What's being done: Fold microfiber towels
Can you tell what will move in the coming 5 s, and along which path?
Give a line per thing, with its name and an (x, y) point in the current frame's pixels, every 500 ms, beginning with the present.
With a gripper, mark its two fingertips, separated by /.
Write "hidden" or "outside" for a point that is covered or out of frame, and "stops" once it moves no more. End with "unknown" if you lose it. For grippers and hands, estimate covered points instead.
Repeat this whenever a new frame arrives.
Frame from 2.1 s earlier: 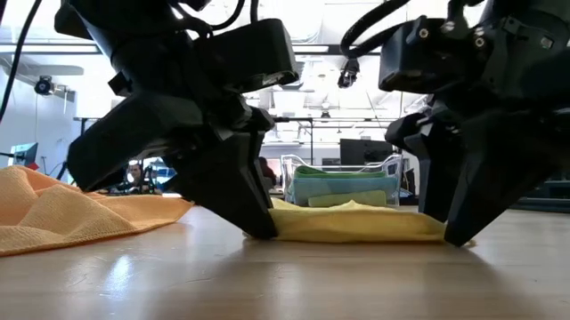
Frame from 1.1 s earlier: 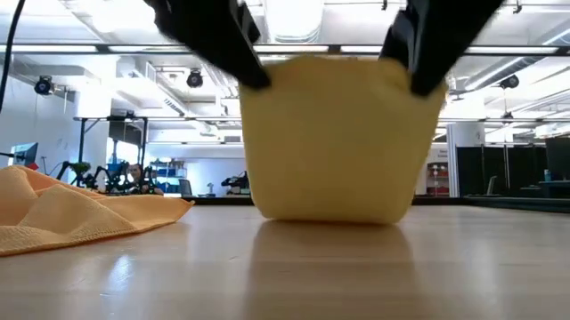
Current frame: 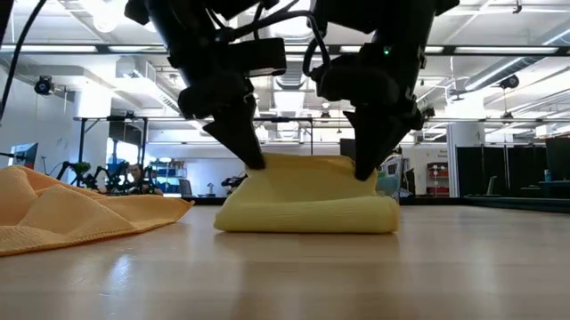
yellow microfiber towel: (308, 199) (312, 200) (311, 213) (311, 213) (311, 213) (311, 213) (312, 213) (316, 212) (328, 176) (330, 151) (328, 126)
robot's left gripper: (258, 168)/(258, 168) (262, 168)/(261, 169) (259, 160)/(258, 163) (242, 142)/(235, 142) (269, 140)/(262, 140) (265, 153)/(257, 155) (253, 229)/(244, 239) (268, 231)/(266, 235) (280, 147)/(280, 147) (293, 100)/(293, 100) (306, 87)/(306, 87)
robot's right gripper: (364, 178)/(364, 178) (366, 180)/(367, 180) (369, 169)/(376, 168) (409, 142)/(411, 144) (386, 144)/(381, 148) (373, 189)/(366, 186) (374, 238)/(369, 228) (373, 233)/(373, 233) (377, 156)/(377, 156) (355, 109)/(355, 109) (341, 86)/(341, 86)

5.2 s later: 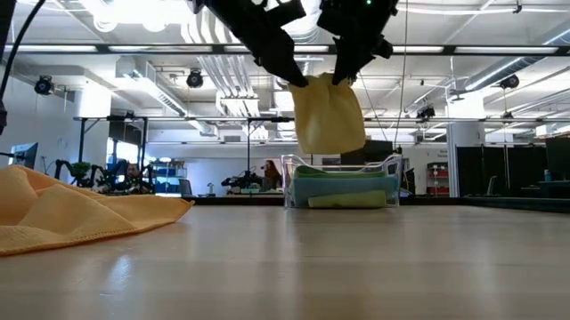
yellow microfiber towel: (327, 116) (320, 117) (317, 126) (316, 153) (318, 158) (319, 164) (321, 169) stops
robot's left gripper: (305, 85)/(305, 85) (302, 82)/(302, 82) (298, 103)/(298, 103) (298, 128)/(298, 128) (300, 151)/(300, 151) (298, 162)/(298, 162) (300, 162)/(300, 162) (298, 158)/(298, 162) (281, 132)/(282, 135) (261, 156)/(262, 159) (258, 164)/(259, 167)
robot's right gripper: (337, 84)/(337, 84) (333, 86)/(333, 86) (328, 104)/(328, 104) (333, 134)/(333, 133) (346, 155)/(346, 155) (351, 169)/(351, 169) (353, 172)/(353, 172) (355, 166)/(357, 167) (371, 130)/(374, 132) (411, 141)/(414, 141) (410, 165)/(410, 165)

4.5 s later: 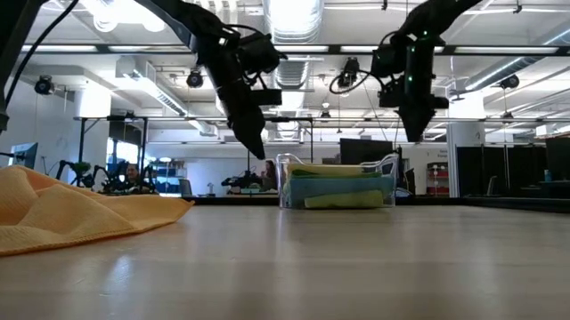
yellow microfiber towel: (324, 172) (324, 172) (316, 172) (308, 172) stops
orange microfiber towel: (69, 213) (69, 213) (69, 213) (69, 213) (69, 213) (69, 213) (69, 213) (69, 213) (69, 213) (70, 213) (87, 210)
clear plastic bin of folded towels: (338, 182) (338, 182) (330, 182) (322, 182) stops
robot's left gripper: (261, 156)/(262, 159) (258, 164)/(259, 167) (258, 164)/(259, 167) (256, 164)/(257, 167) (239, 147)/(240, 151) (215, 135)/(219, 135) (181, 147)/(184, 145) (142, 185)/(148, 184) (148, 203)/(153, 203) (142, 214)/(146, 215) (144, 206)/(145, 206)
robot's right gripper: (411, 141)/(414, 141) (410, 165)/(410, 165) (394, 168)/(394, 168) (380, 165)/(380, 165) (388, 147)/(388, 147) (381, 109)/(381, 109) (378, 114)/(378, 114) (374, 120)/(374, 120) stops

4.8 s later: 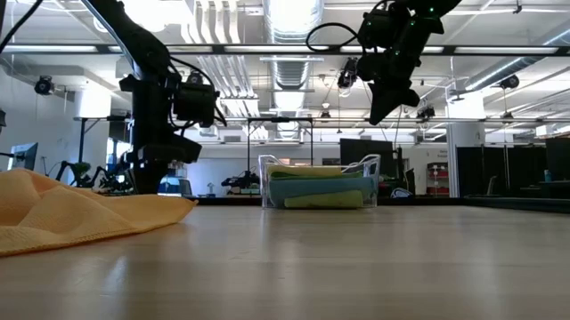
orange microfiber towel: (71, 213) (109, 206) (143, 199) (148, 198) (153, 198) (155, 197) (155, 198) (155, 198) (155, 198) (154, 198) (168, 196)
robot's left gripper: (144, 214)/(144, 214) (170, 172)/(170, 172) (198, 123)/(199, 123) (199, 117)/(199, 117) (198, 119)/(198, 119) (199, 119)/(198, 119) (198, 119)/(198, 119) (197, 121)/(197, 121) (196, 122)/(196, 122) (196, 123)/(196, 122) (183, 126)/(183, 126)
robot's right gripper: (372, 124)/(372, 124) (367, 120)/(367, 120) (356, 111)/(356, 111) (350, 92)/(354, 99) (338, 81)/(345, 91) (316, 81)/(328, 101) (290, 113)/(304, 131) (277, 173)/(293, 189) (260, 211)/(278, 226) (259, 226)/(261, 228) (319, 169)/(319, 169)

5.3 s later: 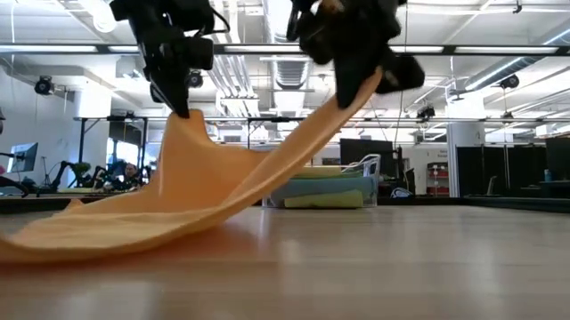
orange microfiber towel: (187, 194) (273, 185) (292, 182) (287, 182) (292, 178) (305, 159) (311, 133) (328, 111) (338, 120) (338, 177) (342, 191)
robot's left gripper: (186, 118)/(186, 118) (215, 111)/(215, 110) (223, 120)/(224, 120) (224, 112)/(225, 111) (225, 106)/(225, 105) (220, 68)/(221, 67) outside outside outside (230, 78)/(231, 78) (239, 131)/(239, 131)
robot's right gripper: (346, 110)/(346, 110) (390, 116)/(390, 116) (379, 119)/(379, 119) (378, 138)/(378, 138) (384, 132)/(384, 132) (414, 67)/(414, 67) (473, 7)/(473, 7) outside outside (498, 94)/(498, 94) (458, 147)/(458, 147)

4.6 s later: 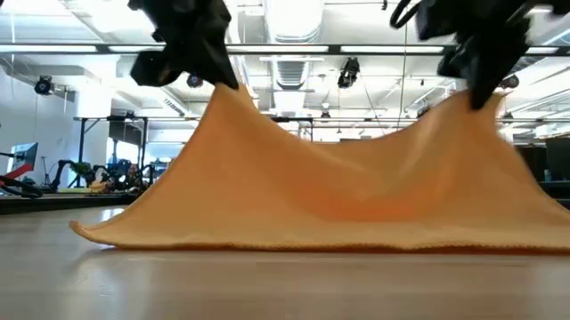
orange microfiber towel: (338, 188) (343, 192) (347, 196) (358, 198) (364, 200) (366, 201) (362, 206) (354, 217) (349, 226) stops
robot's left gripper: (234, 89)/(235, 89) (238, 136)/(239, 136) (237, 134)/(237, 134) (232, 140)/(232, 140) (196, 150)/(196, 150) (192, 138)/(191, 138) (190, 140)/(189, 140) (191, 140)/(186, 140) (190, 122)/(166, 118) (235, 132)/(227, 127) (256, 184)/(251, 185)
robot's right gripper: (476, 110)/(476, 110) (461, 153)/(461, 153) (471, 148)/(471, 148) (523, 132)/(523, 132) (560, 150)/(560, 150) outside outside outside outside (527, 159)/(523, 165) (554, 204)/(558, 207)

